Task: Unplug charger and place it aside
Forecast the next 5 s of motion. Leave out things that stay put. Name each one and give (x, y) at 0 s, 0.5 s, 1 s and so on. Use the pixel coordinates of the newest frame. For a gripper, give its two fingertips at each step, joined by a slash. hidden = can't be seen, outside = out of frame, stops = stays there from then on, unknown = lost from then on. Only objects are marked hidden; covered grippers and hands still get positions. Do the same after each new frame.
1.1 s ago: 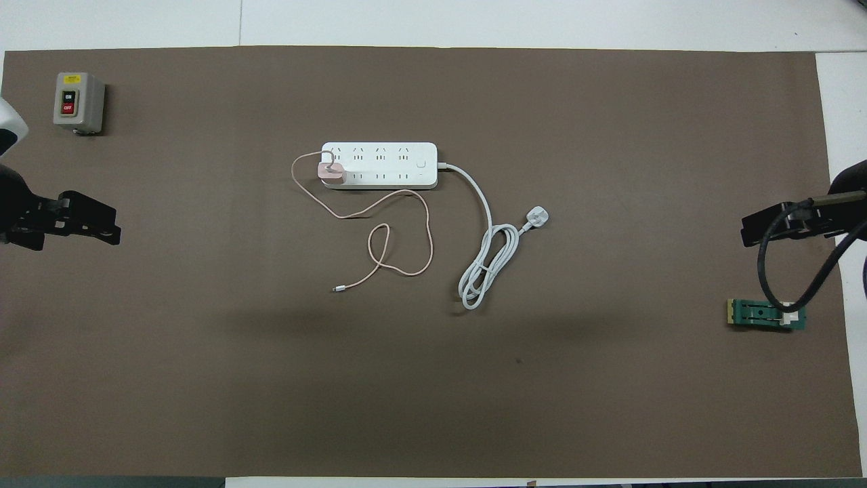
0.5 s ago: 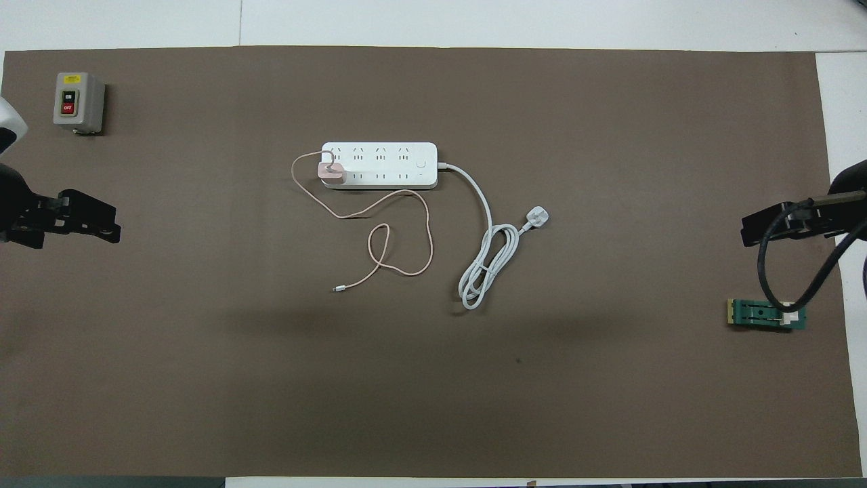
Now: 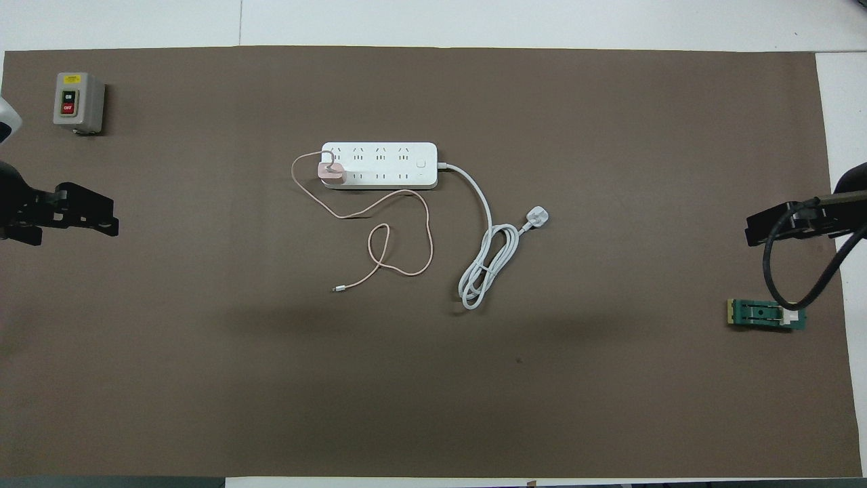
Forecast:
robot's left gripper: (111, 227)/(39, 238) (143, 207)/(75, 238) (213, 135)/(177, 188) (272, 136)/(266, 189) (309, 136)/(310, 183) (319, 146)/(322, 191) (327, 155)/(329, 191) (329, 166)/(329, 181) stops
robot's right gripper: (830, 228)/(754, 236) (828, 220)/(753, 227) (716, 216)/(647, 217) (596, 209)/(543, 189) (495, 222)/(461, 181) (429, 212)/(417, 164) (406, 198)/(403, 152) (407, 186)/(403, 140) stops

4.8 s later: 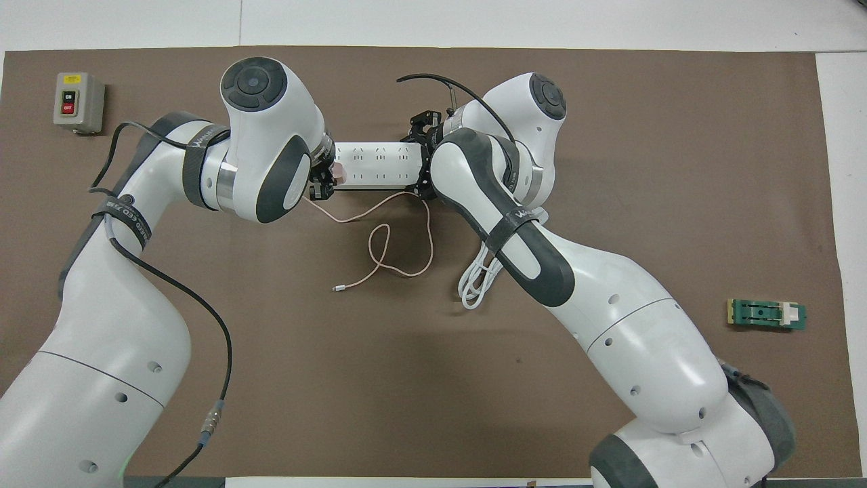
pink charger with cable: (332, 172) (322, 170) (160, 179) (27, 201) (78, 223) (120, 222) (123, 213) stops
robot's left gripper: (329, 166)/(329, 181) (319, 157)/(320, 173) (198, 153)/(195, 172) (22, 192)/(11, 212) (98, 213)/(89, 230) (98, 205)/(77, 242) (86, 197)/(39, 242) (92, 221)/(26, 253) (89, 240)/(16, 257) (103, 242)/(31, 249) (115, 237)/(44, 242)
robot's right gripper: (410, 187)/(405, 145) (410, 187)/(405, 145) (410, 187)/(403, 143) (420, 169)/(412, 120) (512, 155)/(493, 97) (645, 156)/(602, 105) (768, 141)/(701, 123) outside/(789, 163) outside/(804, 227) outside/(796, 228) outside/(796, 227)

